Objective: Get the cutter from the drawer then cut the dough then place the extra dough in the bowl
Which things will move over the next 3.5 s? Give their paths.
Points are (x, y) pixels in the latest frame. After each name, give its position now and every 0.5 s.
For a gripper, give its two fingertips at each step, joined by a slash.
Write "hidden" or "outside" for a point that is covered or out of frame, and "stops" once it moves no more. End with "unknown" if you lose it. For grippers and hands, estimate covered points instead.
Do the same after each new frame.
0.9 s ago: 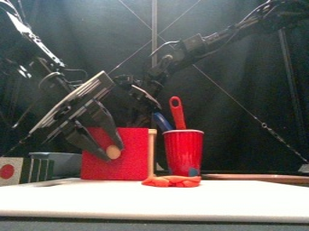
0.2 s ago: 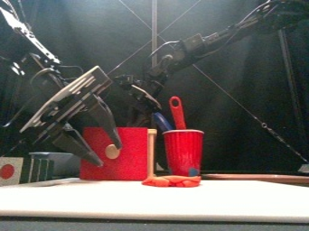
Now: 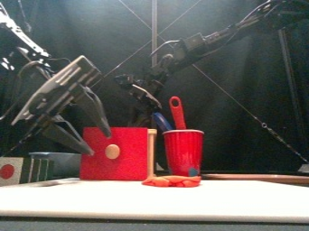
robot's left gripper: (88, 152)/(114, 130) (64, 124)/(78, 97) (61, 112)/(62, 85) (61, 113)/(63, 85) (61, 113)/(63, 85) (61, 113)/(63, 86) stops
robot's right gripper: (130, 131)/(130, 131) (126, 111)/(126, 111) (122, 103)/(123, 106) (120, 113)/(124, 118) (120, 122)/(124, 127) (120, 133)/(124, 136) (119, 119)/(122, 121) (140, 70)/(141, 76)

